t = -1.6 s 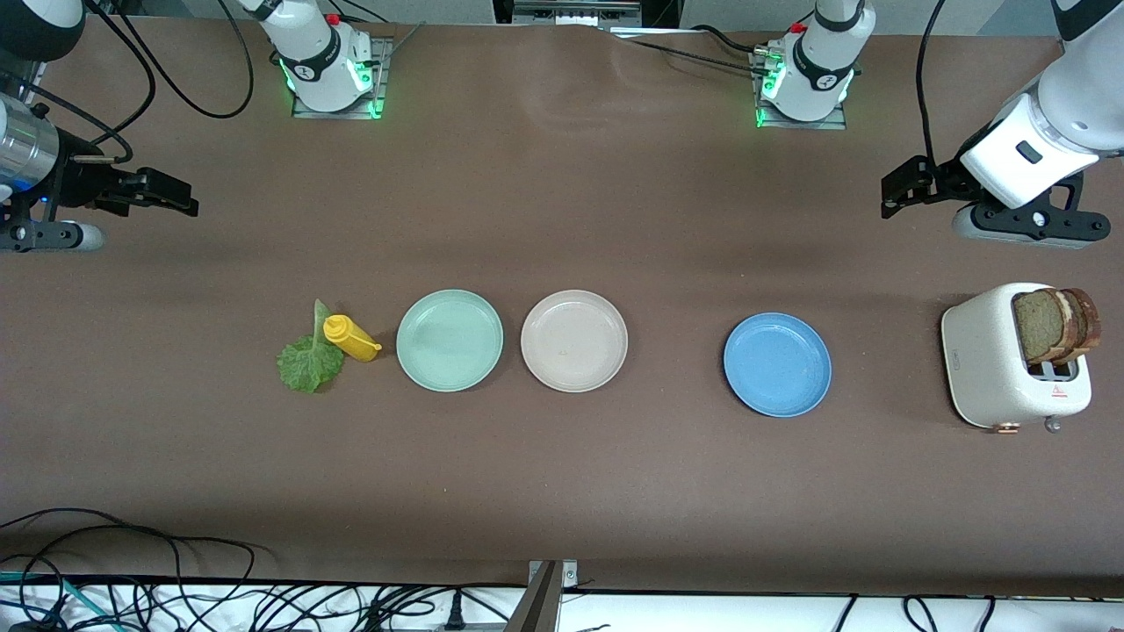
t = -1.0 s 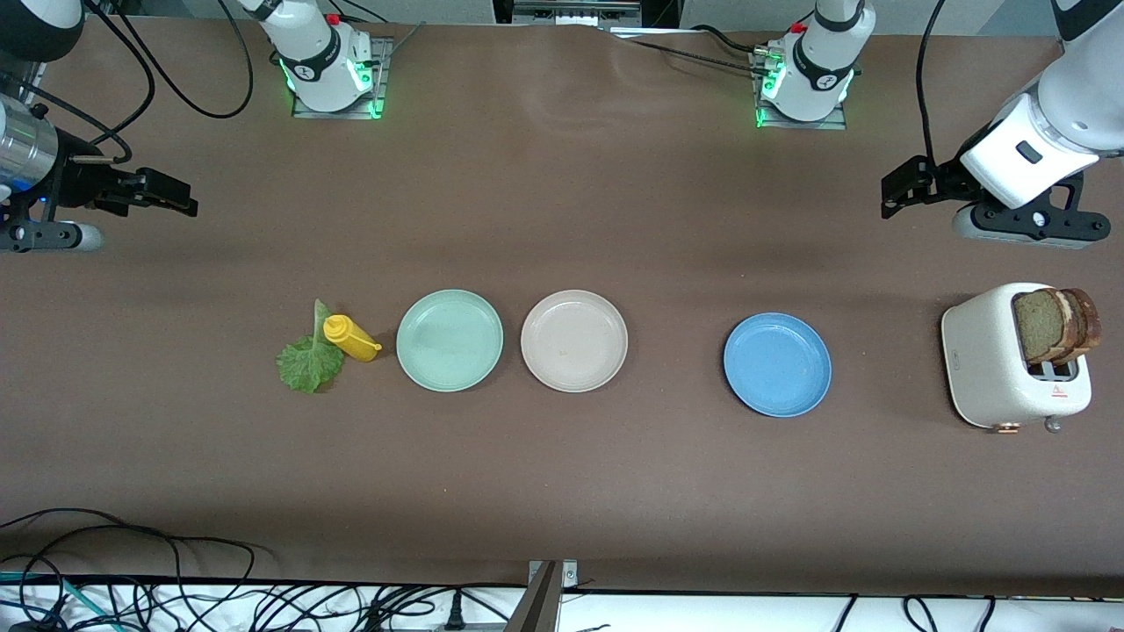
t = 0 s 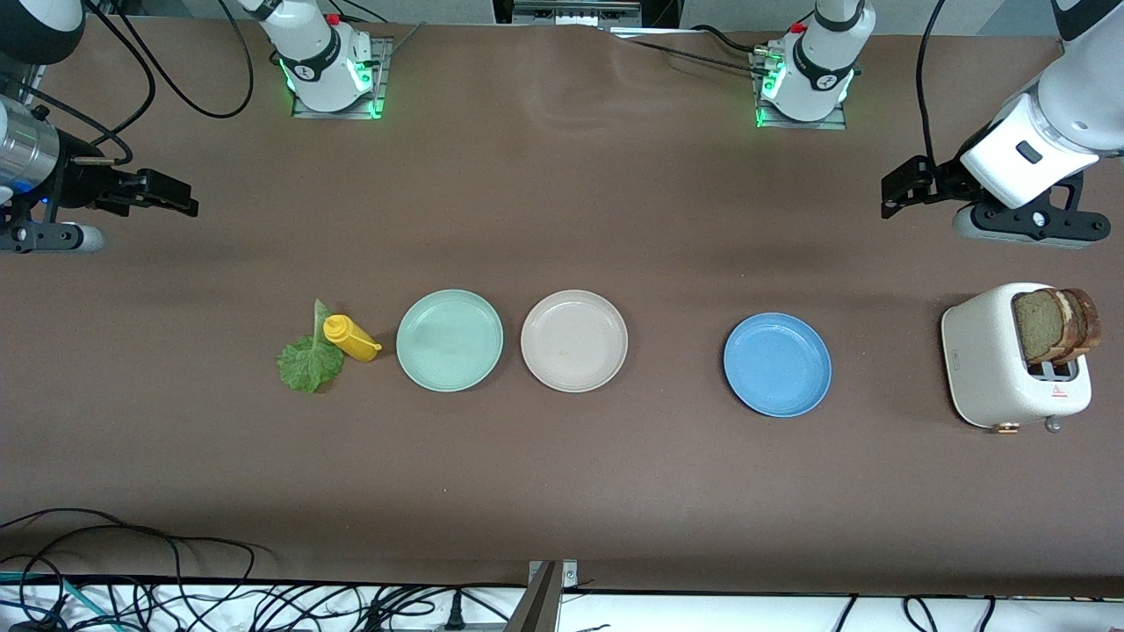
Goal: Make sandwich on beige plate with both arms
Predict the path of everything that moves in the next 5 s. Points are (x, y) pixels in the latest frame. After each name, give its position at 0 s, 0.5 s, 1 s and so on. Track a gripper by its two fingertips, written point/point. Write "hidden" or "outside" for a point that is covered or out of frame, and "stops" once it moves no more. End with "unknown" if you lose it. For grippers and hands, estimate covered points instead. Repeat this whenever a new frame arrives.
robot's left gripper: (886, 210)/(955, 218) (886, 210)/(955, 218) (886, 210)/(955, 218) (886, 210)/(955, 218) (886, 210)/(955, 218) (886, 210)/(955, 218) (886, 210)/(955, 218) (887, 210)/(956, 218) (901, 216)/(970, 222) (957, 251)/(1025, 247) (992, 294)/(1060, 291)
robot's right gripper: (130, 210)/(193, 210) (129, 210)/(192, 210) (132, 210)/(194, 211) (133, 210)/(195, 211) (138, 211)/(199, 212) (140, 213)/(201, 214) (140, 213)/(201, 214) (139, 214)/(200, 215) (154, 240)/(211, 242) (189, 271)/(241, 274) (222, 296)/(269, 300)

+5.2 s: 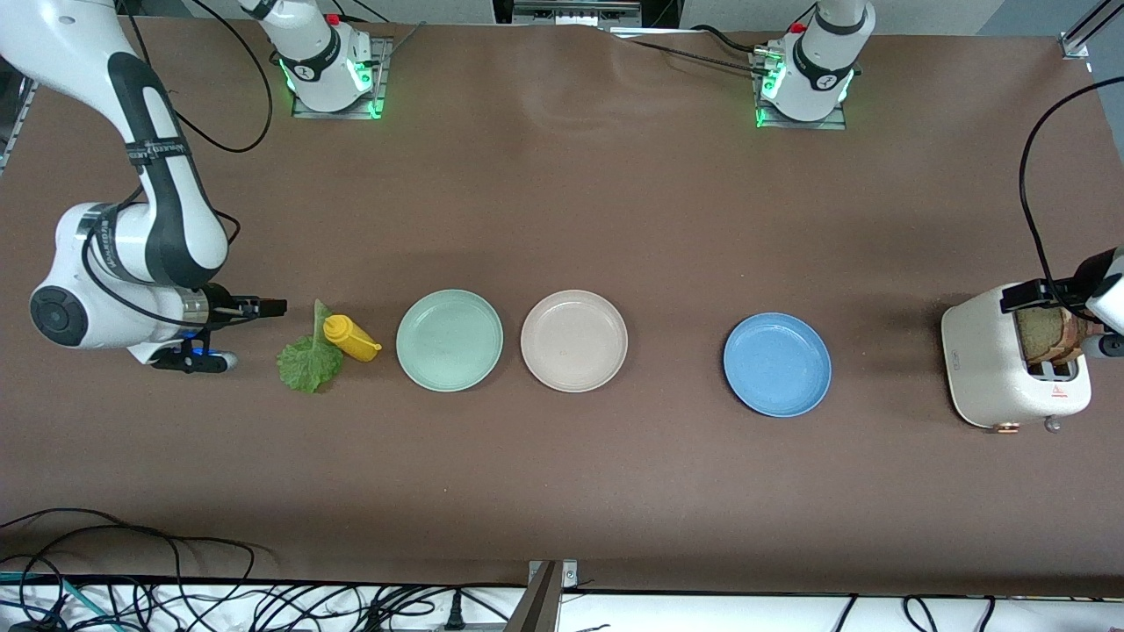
green lettuce leaf: (311, 356) (311, 356) (311, 356) (311, 356) (311, 356) (311, 356) (311, 356) (299, 356) (238, 338) (207, 306) (187, 283)
bread slice: (1043, 327) (1043, 327) (1043, 327) (1043, 327) (1043, 327) (1040, 327) (1043, 325) (1028, 316) (970, 306) (829, 288) (697, 286)
robot's left gripper: (1004, 305)/(1069, 304) (1014, 319)/(1076, 319) (1020, 322)/(1081, 322) (1016, 321)/(1073, 320) (1024, 322)/(1045, 322) (1033, 322)/(1042, 322) (1055, 313)/(1061, 313) (1045, 300)/(1052, 301) (983, 285)/(991, 286) (844, 259)/(850, 260) (696, 277)/(701, 278)
robot's right gripper: (235, 302)/(281, 305) (256, 308)/(299, 313) (269, 315)/(310, 320) (282, 323)/(323, 326) (286, 324)/(326, 328) (294, 324)/(332, 327) (311, 325)/(323, 326) (306, 326)/(308, 326) (247, 305)/(249, 305) (220, 271)/(222, 271) (193, 243)/(196, 243)

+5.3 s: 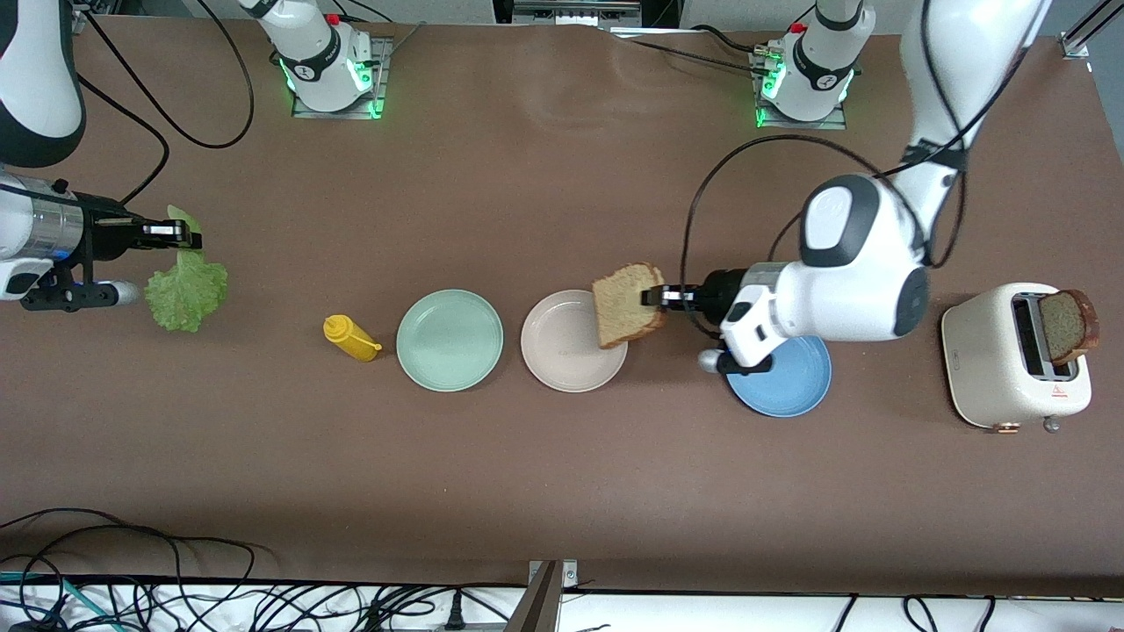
green lettuce leaf: (186, 281) (211, 282) (246, 281) (258, 281) (287, 291) (375, 314) (458, 325) (525, 331) (562, 329) (573, 333) (578, 333)
bread slice: (627, 305) (588, 324) (574, 332) (583, 344) stops
robot's left gripper: (639, 295)/(644, 296) (600, 321)/(603, 323) (590, 324)/(594, 328) (601, 329)/(619, 346) (644, 329)/(671, 354) (749, 320)/(788, 347) (857, 293)/(915, 317) (909, 249)/(981, 266) (910, 229)/(982, 242) (899, 201)/(971, 214) (891, 205)/(961, 218)
robot's right gripper: (195, 242)/(198, 242) (221, 241)/(223, 241) (253, 241)/(256, 241) (269, 243)/(271, 243) (300, 253)/(303, 253) (392, 276)/(395, 277) (487, 293)/(489, 294) (548, 303)/(550, 303) (585, 303)/(587, 303) (594, 306)/(600, 308) (572, 301)/(607, 317)

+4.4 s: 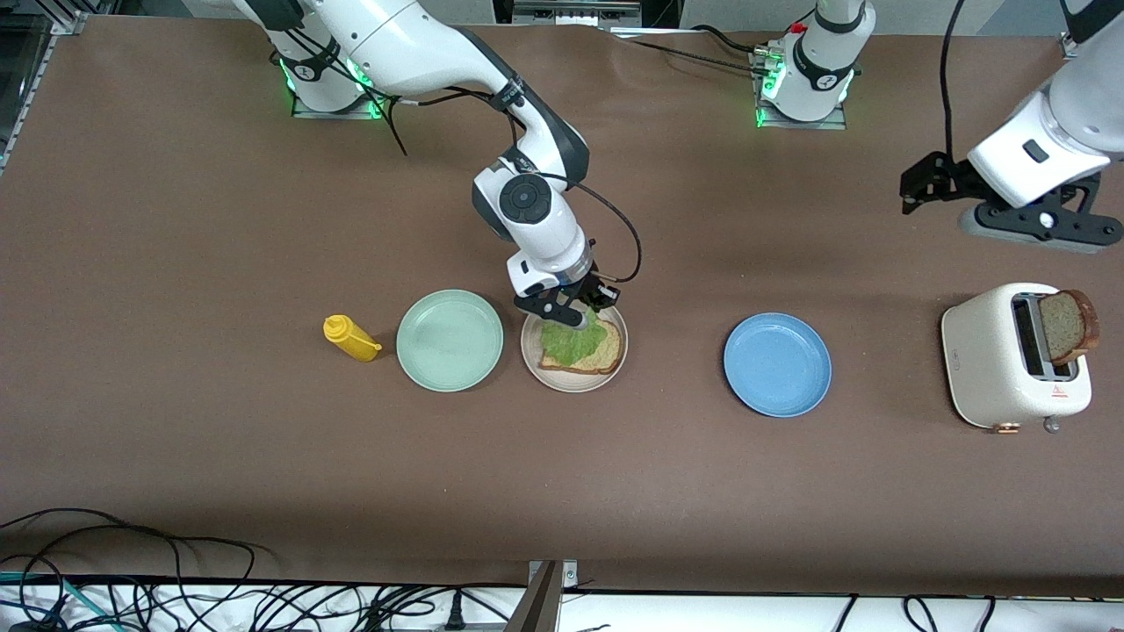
robot's left gripper: (907, 206)/(980, 218) (891, 204)/(960, 218) stops
robot's right gripper: (595, 308)/(597, 308) (580, 302)/(611, 315) (505, 287)/(552, 307) (419, 285)/(472, 300) (304, 284)/(361, 291) (234, 294)/(292, 295) (211, 313)/(265, 300) (239, 318)/(281, 288) (262, 329)/(293, 289) (295, 339)/(315, 295) (315, 344)/(332, 300)

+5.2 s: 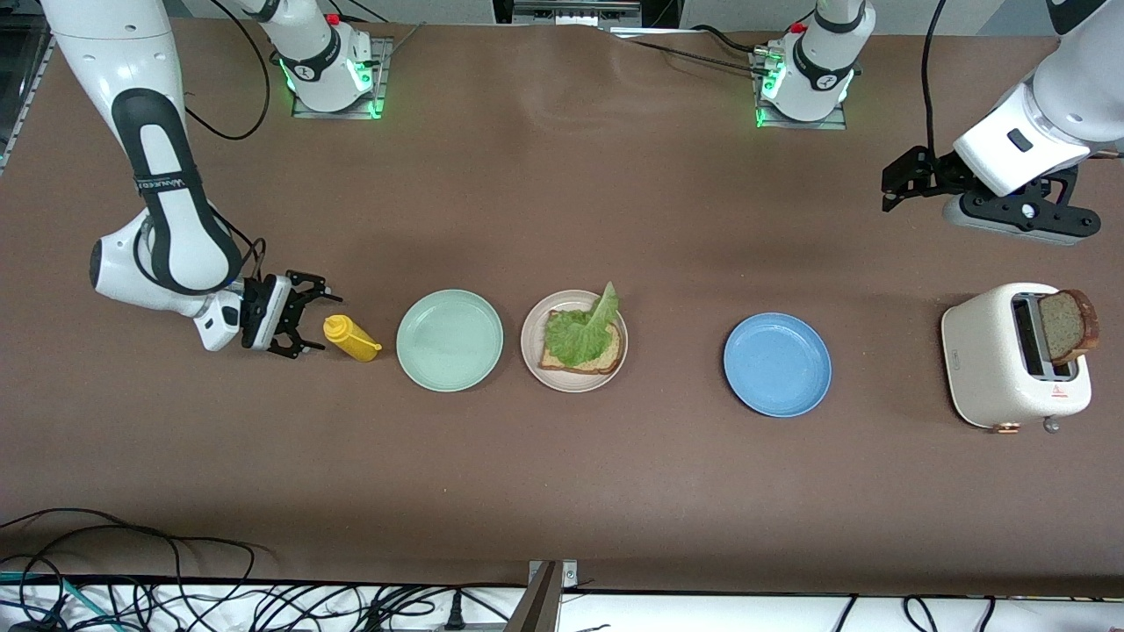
yellow mustard bottle: (351, 337) (351, 337) (351, 337) (353, 335) (355, 346) (360, 353) (379, 349) (428, 331) (472, 307) (485, 288) (487, 285)
robot's right gripper: (323, 345)/(339, 301) (337, 353)/(352, 309) (345, 359)/(359, 314) (354, 357)/(365, 324) (362, 355)/(366, 343) (360, 357)/(363, 348) (373, 350)/(378, 341) (411, 327)/(419, 319) (452, 299)/(460, 293) (471, 283)/(479, 277) (476, 277)/(483, 271)

